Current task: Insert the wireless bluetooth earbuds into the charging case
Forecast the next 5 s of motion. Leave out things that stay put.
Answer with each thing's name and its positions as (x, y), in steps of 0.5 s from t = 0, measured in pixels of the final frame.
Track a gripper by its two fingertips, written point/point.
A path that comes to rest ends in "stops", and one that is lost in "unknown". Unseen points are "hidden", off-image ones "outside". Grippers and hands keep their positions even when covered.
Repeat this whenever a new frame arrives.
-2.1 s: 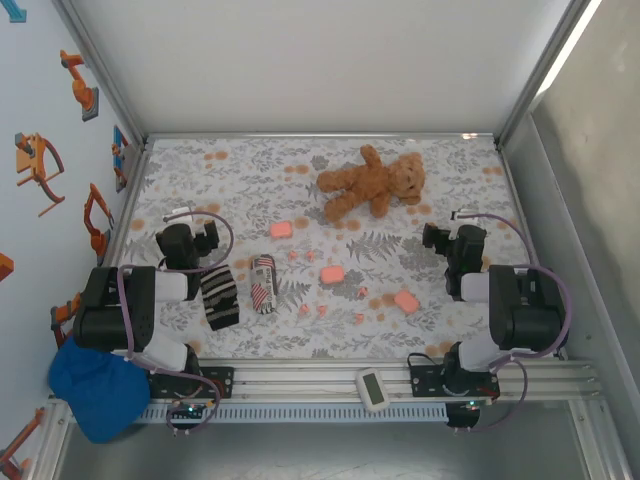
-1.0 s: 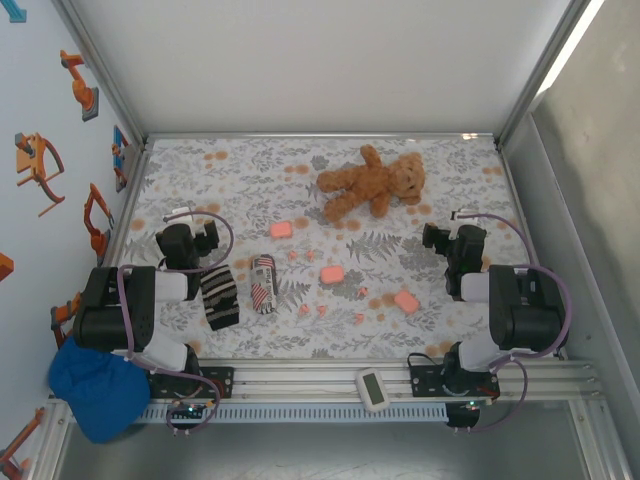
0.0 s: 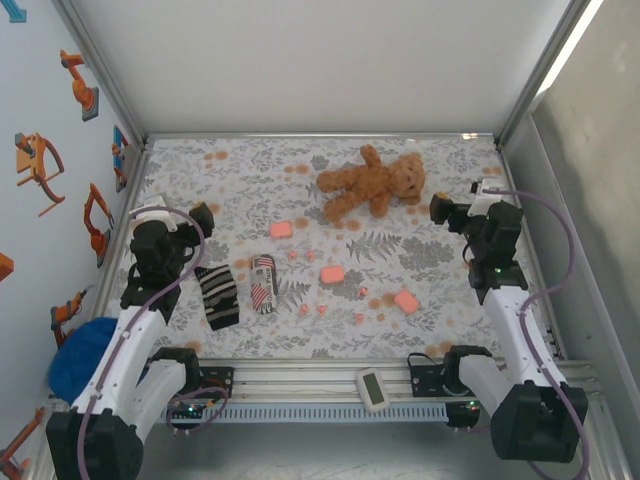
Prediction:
pink charging case: (281, 229) (281, 229) (281, 229) (281, 229) (281, 229) (281, 229) (279, 230) (284, 229) (292, 226) (300, 224) (297, 222)
robot's left gripper: (164, 216)/(199, 206) (173, 249)/(206, 239) (162, 259)/(197, 250) (153, 266)/(189, 255) (155, 266)/(191, 255) (155, 266)/(191, 255) (156, 266)/(192, 255) (156, 266)/(192, 255) (195, 247)/(225, 242) (232, 206)/(247, 212) (260, 212)/(267, 221)
robot's right gripper: (439, 194)/(477, 196) (374, 216)/(405, 198) (321, 234)/(330, 199) (302, 235)/(303, 204) (293, 236)/(293, 211) (285, 239)/(284, 217) (284, 240)/(283, 225) (287, 241)/(286, 229) (298, 226)/(299, 210) (312, 233)/(314, 216) (303, 233)/(306, 216)

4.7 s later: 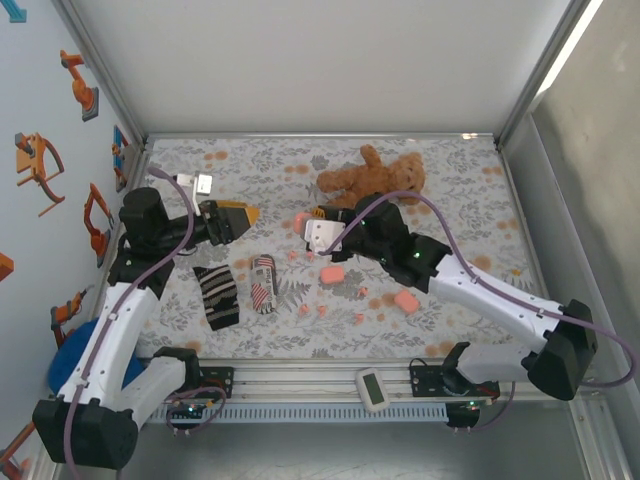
pink charging case: (303, 223) (293, 221) (284, 219) (277, 218) (272, 218) (273, 220) (273, 220) (273, 221) (275, 222) (280, 228) (286, 233)
robot's left gripper: (246, 206)/(257, 214) (262, 216)/(269, 225) (268, 223)/(273, 230) (272, 230)/(276, 235) (274, 232)/(276, 236) (273, 234)/(276, 237) (272, 234)/(275, 237) (272, 234)/(274, 237) (271, 234)/(274, 237) (271, 235)/(273, 237) (270, 229)/(272, 232)
robot's right gripper: (310, 234)/(313, 216) (297, 235)/(300, 218) (287, 232)/(289, 215) (282, 231)/(284, 214) (278, 230)/(280, 213) (279, 232)/(281, 215) (280, 233)/(281, 216) (280, 234)/(282, 217) (280, 235)/(282, 218) (280, 237)/(282, 219) (296, 253)/(302, 221)

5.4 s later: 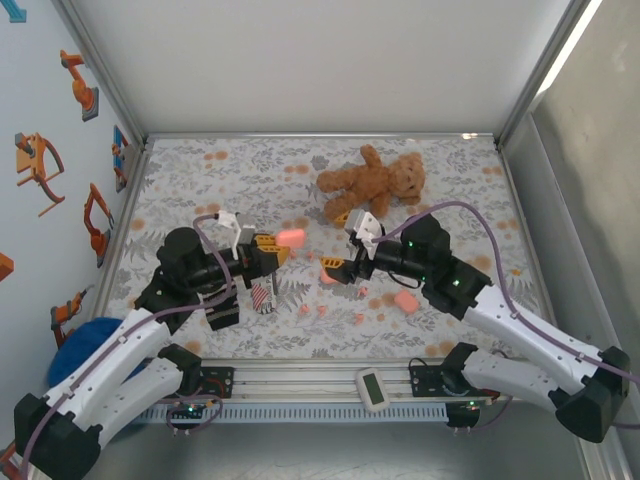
pink charging case: (290, 238) (298, 246) (297, 243) (296, 240) (289, 243) (281, 250) stops
robot's left gripper: (285, 245)/(287, 250) (292, 252)/(295, 258) (292, 250)/(295, 257) (292, 249)/(294, 255) (287, 252)/(289, 258) (276, 260)/(279, 266) stops
robot's right gripper: (320, 258)/(334, 225) (310, 259)/(323, 232) (304, 248)/(316, 227) (304, 235)/(316, 216) (314, 226)/(328, 207) (333, 234)/(346, 228) (318, 264)/(329, 262) (301, 293)/(311, 290) (295, 301)/(304, 298) (297, 308)/(306, 304) (298, 308)/(306, 305)

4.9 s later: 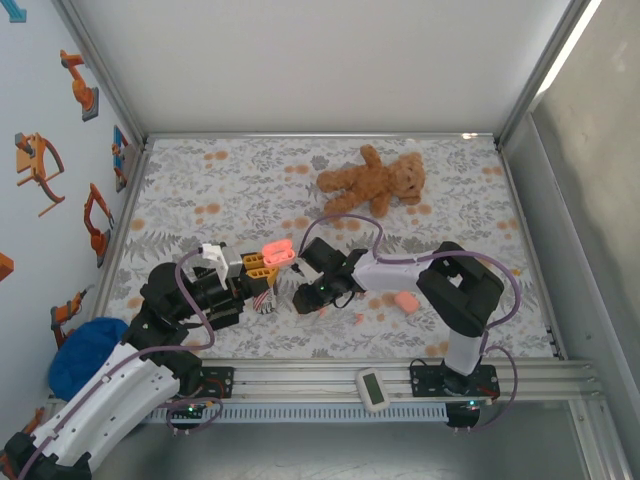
pink earbud: hidden hidden hidden hidden hidden (301, 251) (280, 252) hidden hidden hidden (280, 253)
robot's right gripper: (297, 308)/(306, 305) (299, 308)/(305, 305) (300, 305)/(304, 303) (320, 274)/(325, 271) (333, 247)/(337, 241) (302, 251)/(306, 244) (281, 247)/(284, 240) (283, 245)/(286, 238) (282, 247)/(286, 239) (279, 253)/(283, 244) (279, 257)/(291, 235)

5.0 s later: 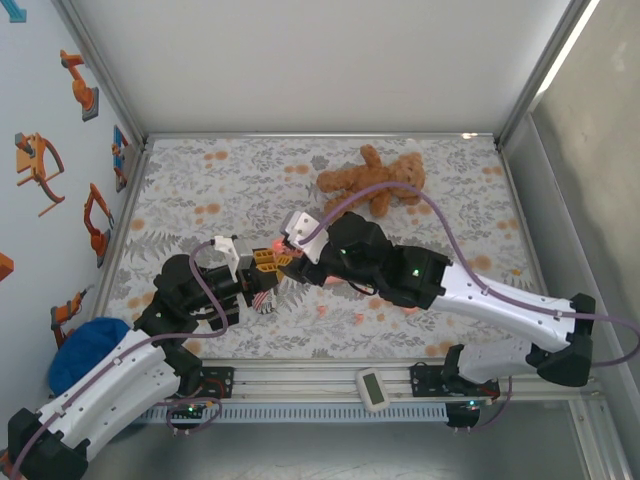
robot's right gripper: (279, 257)/(291, 235) (292, 250)/(321, 215) (310, 253)/(343, 222) (325, 272)/(358, 252) (322, 301)/(354, 286) (318, 318)/(346, 302) (311, 315)/(333, 301) (314, 316)/(334, 303) (319, 317)/(338, 305) (324, 316)/(343, 305) (311, 310)/(331, 299)

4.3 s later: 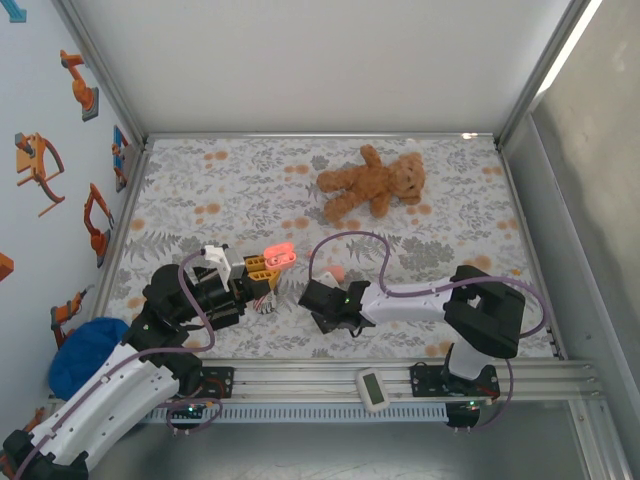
pink charging case: (279, 256) (279, 256) (278, 257) (278, 257) (279, 257) (279, 258) (279, 258) (280, 256) (287, 250) (294, 246) (298, 243)
pink earbud: (273, 261) (273, 261) (272, 262) (272, 262) (273, 262) (273, 263) (273, 263) (274, 261) (281, 255) (288, 251) (292, 247)
robot's left gripper: (275, 265)/(277, 272) (275, 265)/(277, 271) (274, 265)/(277, 272) (274, 265)/(277, 272) (274, 266)/(277, 273) (274, 267)/(277, 273) (274, 266)/(277, 273) (275, 266)/(278, 272) (281, 260)/(284, 266) (291, 259)/(293, 265) (295, 252)/(297, 258)
robot's right gripper: (323, 317)/(343, 305) (321, 314)/(341, 302) (312, 312)/(329, 303) (312, 310)/(326, 304) (314, 310)/(325, 305) (317, 309)/(325, 305) (316, 305)/(323, 302) (327, 281)/(335, 278) (333, 253)/(341, 249) (314, 237)/(320, 231) (304, 232)/(311, 226)

